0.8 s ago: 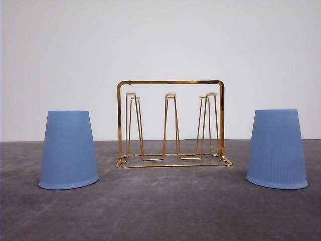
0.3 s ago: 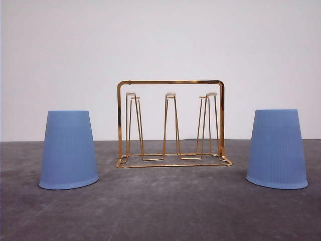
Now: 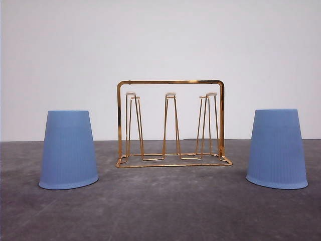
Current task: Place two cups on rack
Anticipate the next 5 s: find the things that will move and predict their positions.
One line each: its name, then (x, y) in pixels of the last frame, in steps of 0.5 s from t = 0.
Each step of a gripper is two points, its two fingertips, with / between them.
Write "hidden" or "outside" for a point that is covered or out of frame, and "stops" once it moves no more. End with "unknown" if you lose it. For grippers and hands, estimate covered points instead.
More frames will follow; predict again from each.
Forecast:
blue ribbed cup: (69, 150) (69, 150) (69, 150) (69, 150) (69, 150) (74, 140) (94, 90) (115, 74) (129, 106) (132, 118) (128, 118)
robot's left gripper: outside outside (1, 60)/(3, 59) (11, 77)/(41, 62) (63, 111)/(92, 103) (75, 137)/(89, 134) (99, 79)/(112, 75) (116, 41)/(127, 36) (122, 100)/(144, 94) (116, 100)/(139, 94) (70, 30)/(95, 20)
robot's right gripper: outside outside (311, 63)/(311, 63) (283, 70)/(320, 83) (277, 69)/(313, 83) (277, 70)/(313, 83) (277, 70)/(313, 82) (277, 70)/(313, 82) (277, 70)/(314, 83) (275, 71)/(312, 85) (251, 105)/(286, 117)

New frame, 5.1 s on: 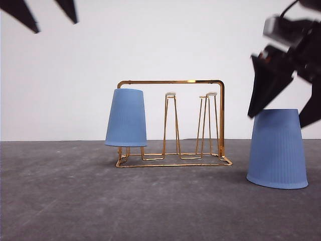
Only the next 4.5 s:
blue ribbed cup: (277, 149) (271, 137) (248, 89) (229, 99) (217, 114) (213, 118) stops
robot's left gripper: (52, 33)/(78, 25) outside/(20, 79) outside/(25, 78) outside/(32, 73) outside/(33, 72) outside/(33, 72) outside/(29, 71) outside/(15, 72) outside/(0, 77) outside
robot's right gripper: (249, 116)/(283, 127) (248, 141)/(264, 145) (219, 66)/(233, 72) (205, 53)/(217, 58) (199, 110)/(211, 112) (186, 113)/(211, 122) (209, 44)/(235, 54) (282, 43)/outside outside outside

